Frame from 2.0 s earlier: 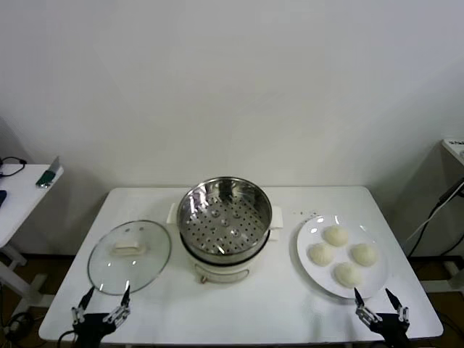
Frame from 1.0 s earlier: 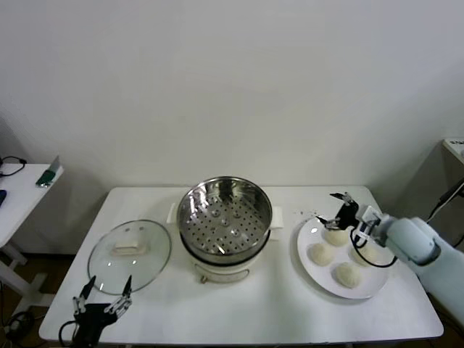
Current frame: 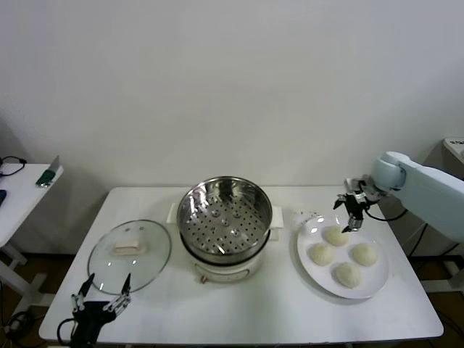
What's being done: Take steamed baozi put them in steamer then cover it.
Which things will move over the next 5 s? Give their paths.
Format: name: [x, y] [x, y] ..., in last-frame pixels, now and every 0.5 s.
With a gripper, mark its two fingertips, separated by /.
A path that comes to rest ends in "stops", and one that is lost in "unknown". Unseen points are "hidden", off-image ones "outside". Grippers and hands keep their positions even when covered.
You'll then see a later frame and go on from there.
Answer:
white baozi: [336, 236] [336, 236] [336, 236] [334, 235] [335, 220] [290, 175] [241, 179] [231, 197] [227, 202] stops
robot's right gripper: [335, 212]/[342, 236] [336, 221]/[342, 244] [334, 226]/[339, 248] [334, 227]/[338, 246] [328, 206]/[335, 226] [268, 159]/[286, 175] [225, 182]/[248, 188] [218, 198]/[239, 202] [215, 201]/[236, 205] [213, 189]/[238, 195] [276, 169]/[297, 187]

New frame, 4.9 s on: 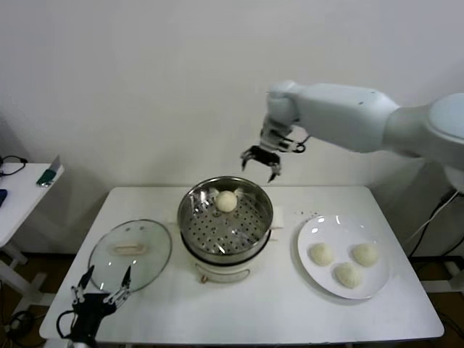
white baozi: [320, 254] [320, 254] [320, 254] [320, 254] [320, 254] [319, 253] [320, 244] [307, 210] [254, 189] [221, 206] [204, 216]
robot's right gripper: [257, 168]/[281, 184] [316, 197]/[328, 221] [323, 229]/[330, 254] [317, 239]/[322, 264] [320, 241]/[324, 266] [319, 242]/[324, 264] [320, 237]/[326, 258] [306, 192]/[313, 214] [243, 183]/[249, 206] [209, 197]/[212, 220] [203, 207]/[204, 228]

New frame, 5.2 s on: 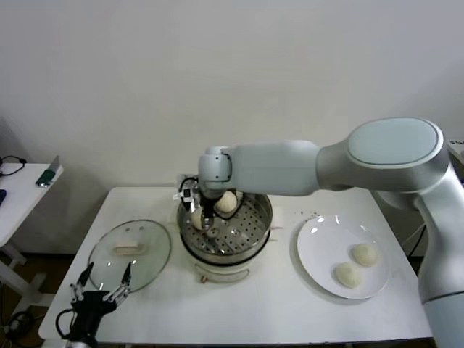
white baozi: [348, 275] [348, 275] [348, 275] [348, 275] [348, 275] [349, 274] [348, 270] [346, 267] [304, 244] [263, 220] [233, 227]
robot's right gripper: [203, 209]/[204, 230] [208, 199]/[210, 225] [288, 185]/[294, 211] [347, 224]/[354, 251] [349, 250]/[356, 278] [349, 259]/[356, 287] [349, 264]/[355, 287] [345, 256]/[353, 278] [319, 207]/[333, 227] [255, 190]/[278, 204] [219, 225]/[243, 232]

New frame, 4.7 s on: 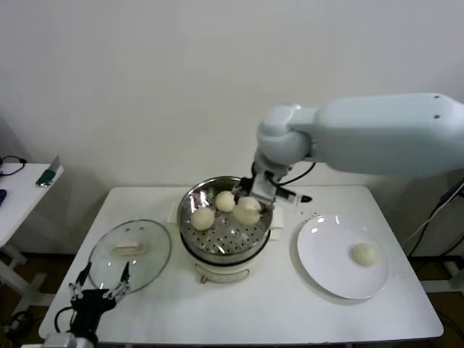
white baozi: [246, 211] [224, 238] [220, 241] stops
white baozi: [365, 254] [365, 254] [365, 254] [365, 254] [365, 254] [365, 254] [365, 254] [349, 233] [334, 211] [318, 190] [291, 199]
robot's right gripper: [235, 206]/[260, 216] [213, 233]/[237, 239] [209, 235]/[237, 241] [261, 189]/[286, 204] [342, 200]/[358, 225] [363, 230]/[373, 255] [363, 242]/[371, 267] [363, 245]/[369, 265] [359, 233]/[365, 253] [318, 184]/[324, 205] [262, 188]/[268, 210]

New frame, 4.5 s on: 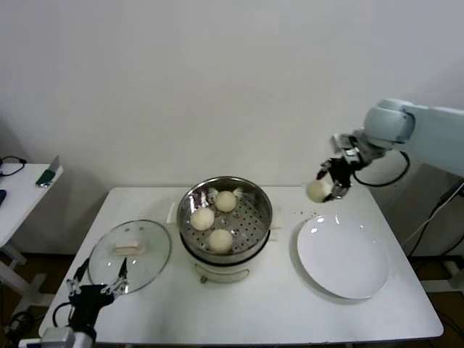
white baozi: [318, 190] [291, 199] [264, 209] [244, 217] stops
robot's left gripper: [86, 260]/[123, 259] [81, 259]/[119, 256] [79, 259]/[116, 256] [78, 257]/[116, 254] [79, 257]/[116, 254] [78, 252]/[115, 249] [85, 236]/[122, 236] [71, 224]/[110, 231] [67, 219]/[98, 232] [95, 239]/[109, 253] [111, 242]/[119, 257]
robot's right gripper: [318, 184]/[324, 205] [262, 188]/[268, 210] [243, 201]/[248, 221] [244, 208]/[249, 229] [244, 205]/[249, 231] [245, 179]/[245, 205] [301, 140]/[282, 158] [369, 168]/[344, 176] [381, 233]/[353, 237] [380, 254]/[352, 255] [380, 264]/[351, 264]

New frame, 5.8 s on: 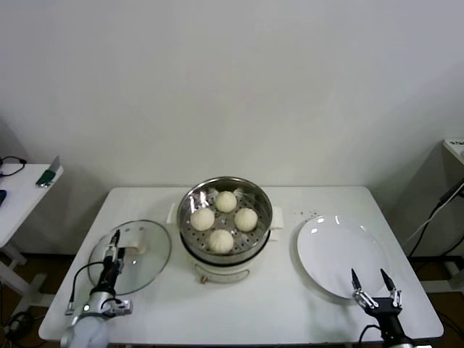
glass lid with white handle: [129, 257] [129, 256] [122, 243] [129, 225] [164, 210] [199, 196] [231, 199] [230, 210] [227, 212] [225, 215] [225, 215]
robot's left gripper: [118, 231]/[124, 245] [121, 237]/[123, 242] [119, 231]/[120, 233] [97, 201]/[98, 203] [121, 178]/[123, 179] [178, 173]/[179, 175] [216, 175]/[217, 177] [221, 184]/[222, 186] [218, 191]/[218, 192] [218, 193]/[218, 195] [218, 189]/[220, 198]
robot's right gripper: [386, 271]/[356, 270] [384, 271]/[354, 270] [384, 270]/[354, 269] [385, 271]/[354, 269] [378, 268]/[347, 267] [373, 265]/[343, 264] stops

